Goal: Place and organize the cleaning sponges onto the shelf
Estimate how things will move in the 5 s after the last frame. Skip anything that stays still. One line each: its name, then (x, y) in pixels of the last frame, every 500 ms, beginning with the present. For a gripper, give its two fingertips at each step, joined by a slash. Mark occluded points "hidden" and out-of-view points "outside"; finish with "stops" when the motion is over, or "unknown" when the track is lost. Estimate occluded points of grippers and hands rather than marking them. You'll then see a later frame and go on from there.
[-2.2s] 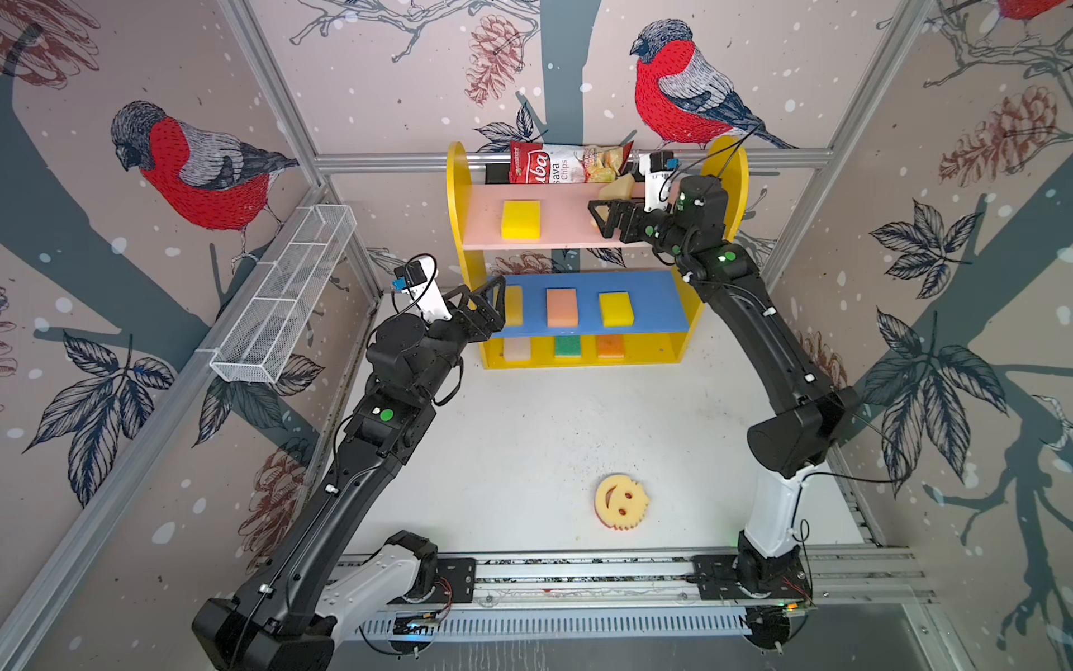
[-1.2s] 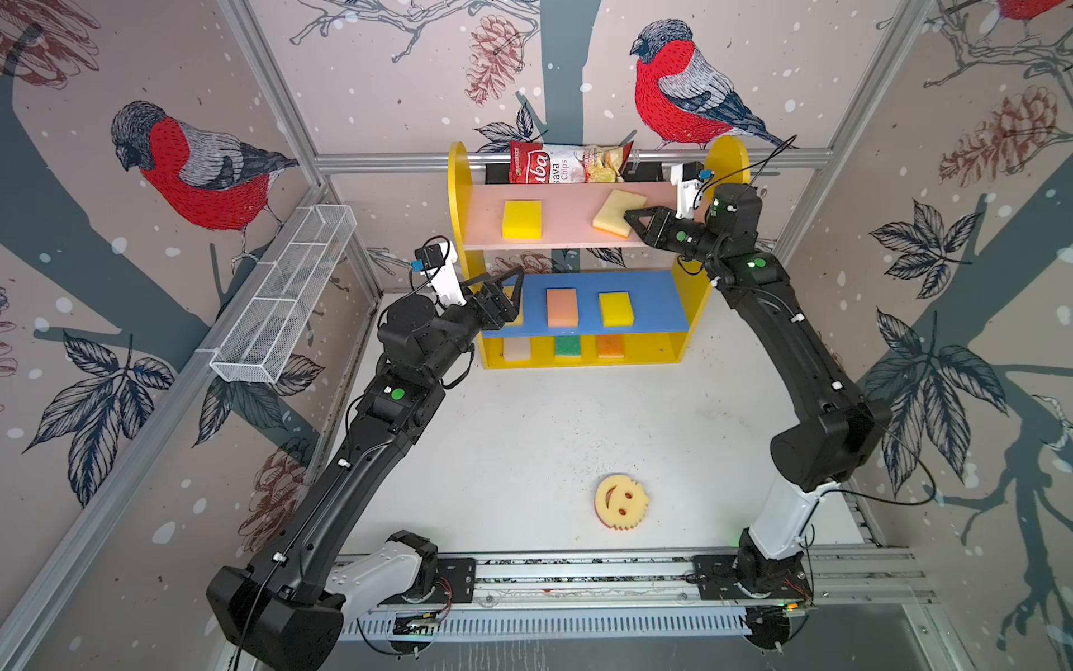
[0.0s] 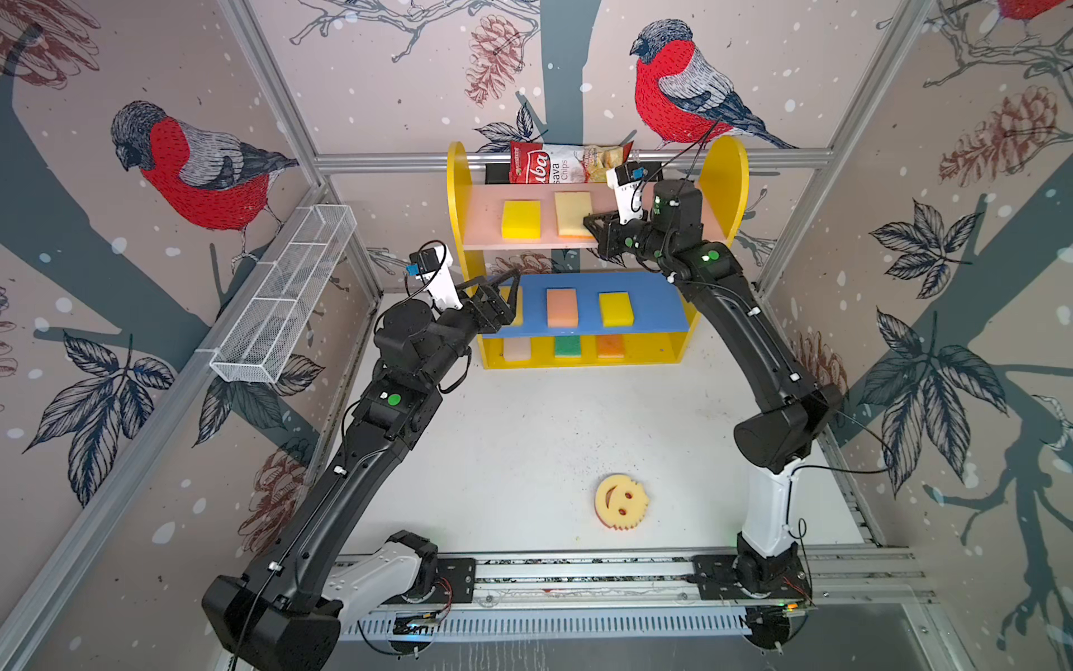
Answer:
robot's right gripper: (583, 224)/(585, 223) (583, 228)/(587, 227) (595, 230)/(600, 229) (594, 231)/(598, 229) (591, 232)/(596, 230) (587, 230)/(592, 229) (599, 209)/(605, 207) (574, 269)/(577, 268) (582, 264)/(584, 263) (578, 239)/(580, 238) (576, 241)/(578, 240)

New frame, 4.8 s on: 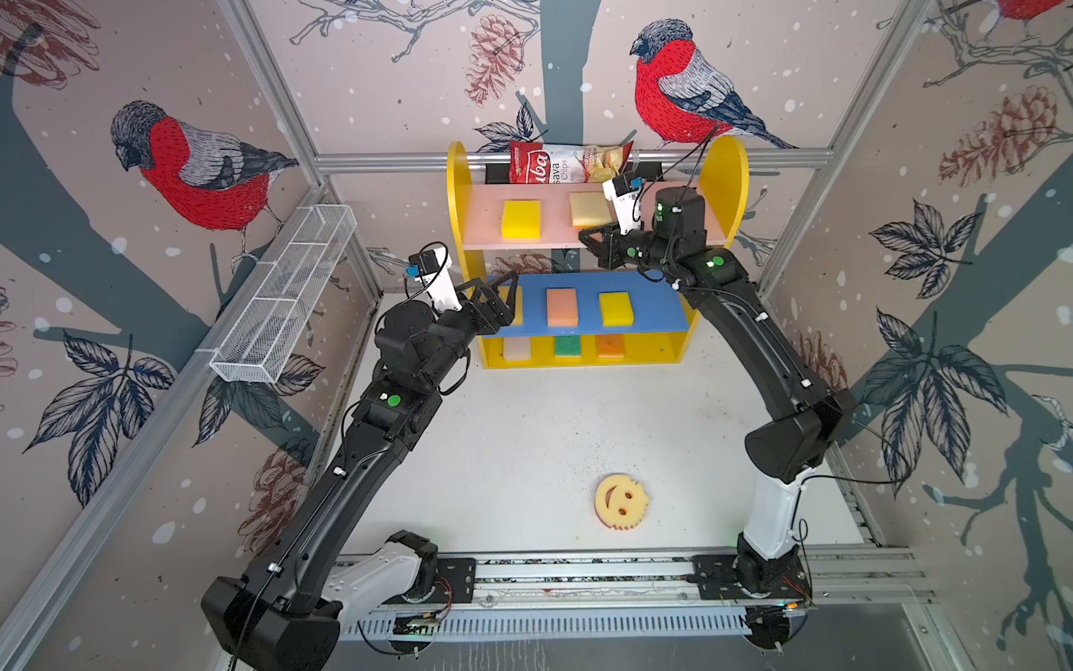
round smiley face sponge: (620, 500) (620, 500) (620, 500) (620, 500) (625, 502) (629, 504) (629, 494) (612, 459) (587, 424) (578, 409) (575, 401)
robot's left gripper: (482, 279)/(515, 273) (483, 279)/(516, 273) (474, 284)/(509, 279) (513, 331)/(545, 335) (581, 425)/(613, 444) (599, 467)/(626, 487) (627, 479)/(632, 484) (605, 430)/(607, 431) (576, 409)/(578, 410) (564, 394)/(566, 394) (561, 384)/(563, 384)
robot's right gripper: (578, 236)/(580, 236) (572, 254)/(574, 253) (619, 282)/(628, 280) (643, 330)/(662, 330) (640, 348)/(663, 350) (647, 354)/(674, 357) (651, 354)/(678, 357) (654, 353)/(679, 357) (602, 371)/(626, 371) (585, 385)/(605, 382) (585, 391)/(591, 390)

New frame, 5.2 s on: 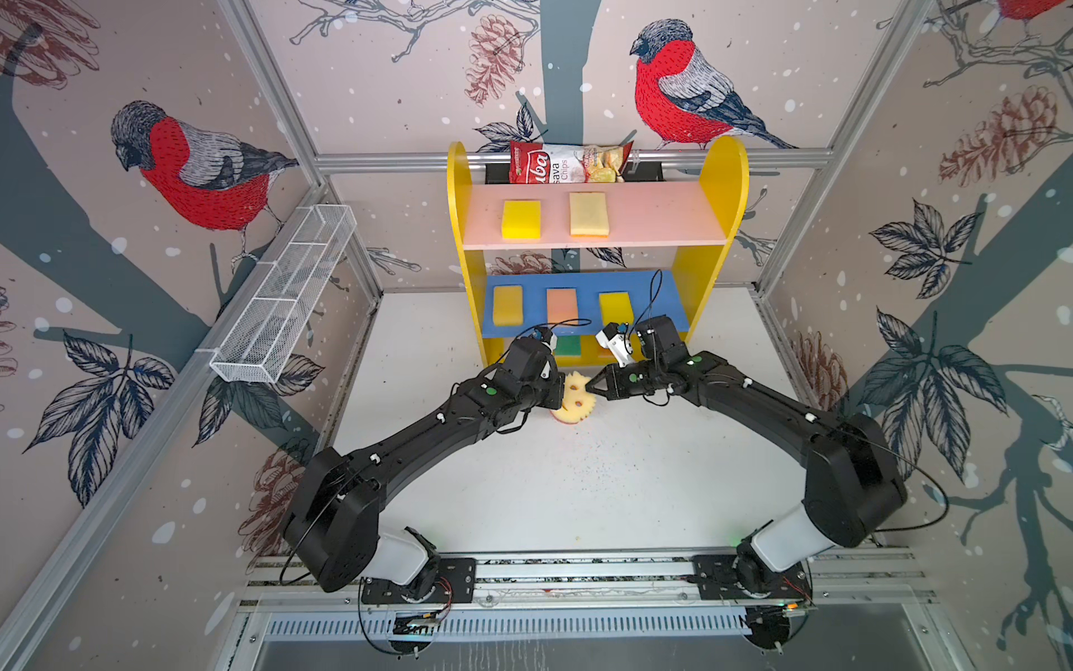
round smiley face sponge: (573, 398) (618, 308) (650, 231) (665, 190) (658, 201) (657, 203) (657, 204) stops
robot's left gripper: (559, 382)/(561, 382) (501, 347)/(542, 350) (443, 347)/(489, 341) (417, 359)/(464, 347) (411, 364)/(457, 350) stops
robot's right gripper: (586, 387)/(586, 387) (625, 309)/(625, 309) (691, 220)/(692, 220) (686, 190)/(687, 190) (677, 206)/(678, 206) (674, 210)/(683, 214) (675, 212)/(688, 217) (671, 209)/(692, 218) (668, 204)/(695, 216) (672, 199)/(697, 209) (669, 234)/(671, 234)

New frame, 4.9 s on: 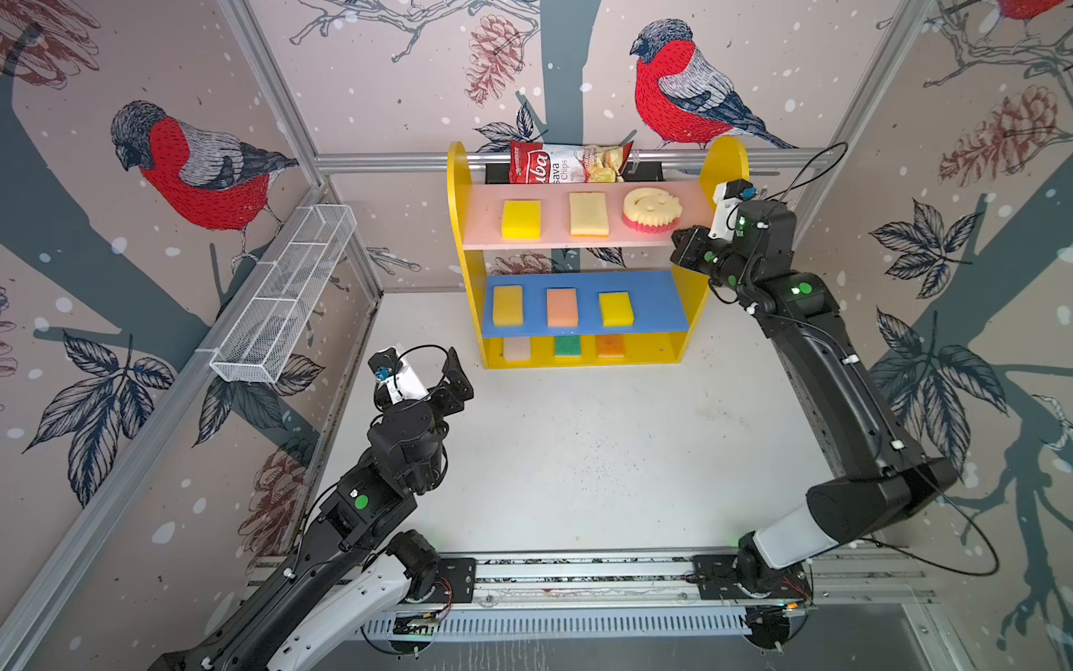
robot's left gripper: (407, 366)/(453, 350) (408, 366)/(453, 350) (408, 366)/(454, 350) (407, 365)/(453, 349) (409, 365)/(459, 348) (430, 370)/(480, 361) (438, 385)/(484, 382) (416, 381)/(461, 372) (418, 370)/(460, 362) (398, 393)/(440, 378) (395, 392)/(437, 377)
robot's right gripper: (674, 234)/(674, 234) (661, 229)/(662, 229) (662, 222)/(662, 222) (667, 224)/(674, 227) (710, 270)/(751, 284) (722, 304)/(765, 320) (717, 317)/(757, 331) (712, 348)/(752, 361) (711, 344)/(750, 358) (723, 346)/(762, 365) (738, 361)/(778, 384)

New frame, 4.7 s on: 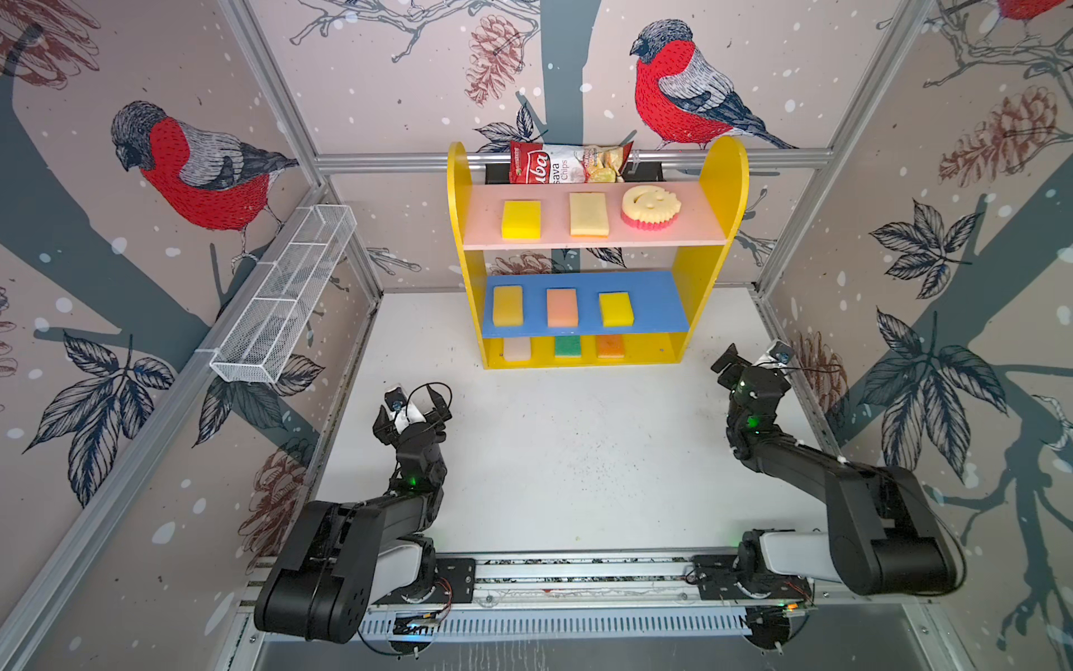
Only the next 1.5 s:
robot's left gripper: (385, 406)/(427, 386) (398, 390)/(440, 377) stops
robot's right gripper: (733, 347)/(771, 368) (738, 372)/(779, 394) (728, 389)/(770, 405) (726, 369)/(767, 384)

